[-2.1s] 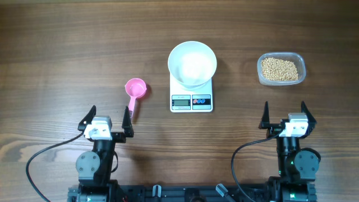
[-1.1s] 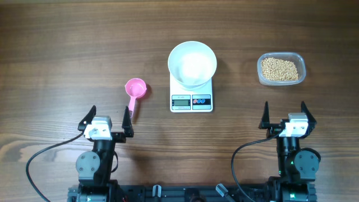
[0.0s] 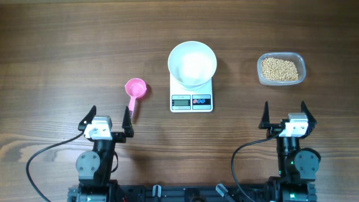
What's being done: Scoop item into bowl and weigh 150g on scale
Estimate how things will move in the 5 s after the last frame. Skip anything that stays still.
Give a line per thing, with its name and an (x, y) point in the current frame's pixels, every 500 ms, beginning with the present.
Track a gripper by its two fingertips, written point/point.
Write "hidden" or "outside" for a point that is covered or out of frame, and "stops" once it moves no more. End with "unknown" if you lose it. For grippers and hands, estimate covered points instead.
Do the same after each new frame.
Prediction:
robot's left gripper: (95, 107)/(126, 108) (95, 107)/(126, 108) (95, 107)/(126, 108) (95, 107)/(126, 108) (98, 106)/(128, 108) (106, 100)/(141, 120) (96, 83)/(136, 109) (110, 61)/(139, 59) (134, 54)/(164, 49) (127, 70)/(157, 58) (95, 99)/(121, 83)

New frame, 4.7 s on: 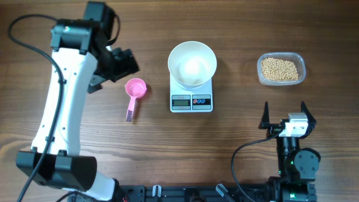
pink measuring scoop: (135, 97) (135, 97) (135, 97) (135, 97) (135, 97) (135, 97) (131, 94) (127, 72) (123, 50) (150, 27) (152, 13)
robot's left gripper: (103, 86)/(133, 73) (107, 106)/(131, 91) (122, 113)/(137, 101) (127, 107)/(139, 98) (130, 104)/(140, 97) (132, 105)/(139, 100) (136, 102)/(137, 102) (136, 70)/(136, 70) (130, 58)/(130, 58) (164, 38)/(164, 37) (169, 22)/(169, 22)
robot's right gripper: (267, 102)/(301, 102) (267, 103)/(301, 102) (267, 103)/(301, 102) (267, 103)/(301, 102) (267, 103)/(301, 102) (267, 103)/(300, 102) (267, 103)/(300, 102) (267, 103)/(300, 102) (259, 102)/(291, 98) (297, 100)/(283, 95) (263, 35)/(270, 32)

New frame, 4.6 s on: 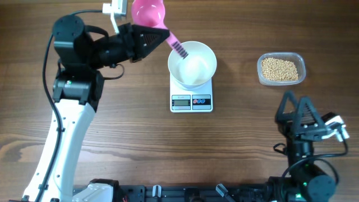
pink measuring scoop: (156, 23) (150, 10) (162, 9) (180, 22) (192, 23) (195, 25) stops
robot's left gripper: (169, 33)/(169, 33) (166, 18)/(166, 18) (168, 14)/(168, 14) (192, 29)/(192, 29) (204, 30)/(204, 30) (207, 31)/(207, 31) stops
robot's right gripper: (304, 96)/(289, 90) (252, 34)/(252, 31) (195, 37)/(193, 53) (218, 27)/(215, 42) (216, 35)/(213, 46) (216, 35)/(214, 41) (216, 35)/(214, 41) (216, 36)/(214, 42) (215, 36)/(214, 41) (215, 37)/(214, 41) (214, 39)/(214, 40)

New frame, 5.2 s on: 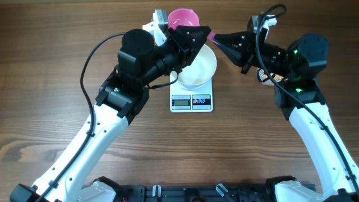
pink measuring scoop: (195, 27) (250, 27) (313, 38) (325, 51) (323, 53) (322, 53) (321, 52) (323, 49) stops
robot's left gripper: (206, 37)/(209, 29) (199, 49)/(209, 32) (179, 47)/(203, 35) (154, 58)/(176, 49) (186, 100)/(186, 100) (158, 87)/(158, 87) (186, 96)/(186, 96) (195, 101)/(195, 101) (197, 99)/(197, 99) (201, 95)/(201, 95) (197, 96)/(197, 96)
robot's right gripper: (215, 38)/(215, 39) (266, 34)/(266, 34) (327, 48)/(328, 49) (327, 56)/(327, 56) (326, 57)/(327, 57) (322, 61)/(323, 61) (324, 57)/(324, 57) (325, 54)/(325, 54) stops

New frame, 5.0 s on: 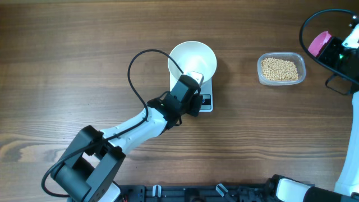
pink measuring scoop: (324, 47) (324, 47) (324, 47) (324, 47) (324, 47) (324, 47) (320, 49) (313, 51) (310, 49) (307, 45) (299, 42)
robot's left gripper: (197, 96)/(197, 96) (196, 101)/(196, 101) (197, 99)/(197, 99) (197, 100)/(197, 100) (197, 100)/(197, 100) (197, 100)/(197, 100) (198, 76)/(198, 76) (66, 104)/(100, 91) (53, 127)/(88, 111) (34, 141)/(52, 109) (31, 125)/(49, 94)
robot's right gripper: (326, 52)/(326, 52) (326, 52)/(326, 52) (326, 52)/(326, 52) (326, 52)/(326, 52) (326, 52)/(326, 52) (326, 52)/(326, 52) (324, 56)/(325, 56) (317, 56)/(318, 56) (315, 57)/(316, 57) (313, 46)/(313, 46) (311, 26)/(312, 26)

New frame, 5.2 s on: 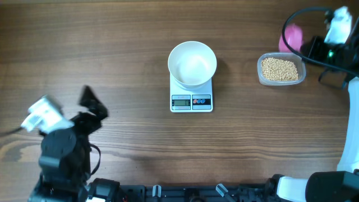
pink measuring scoop: (296, 42) (297, 50) (298, 58) (297, 65) (290, 69) (286, 69) (285, 70) (283, 71) stops
robot's left gripper: (59, 106)/(88, 87) (112, 104)/(141, 95) (131, 89)/(158, 89) stops
robot's right gripper: (302, 50)/(302, 50) (309, 73)/(309, 73) (305, 64)/(305, 64) (302, 66)/(302, 66) (291, 71)/(291, 71) (282, 75)/(282, 75) (283, 75)/(283, 75) (279, 82)/(279, 82) (281, 83)/(281, 83) stops

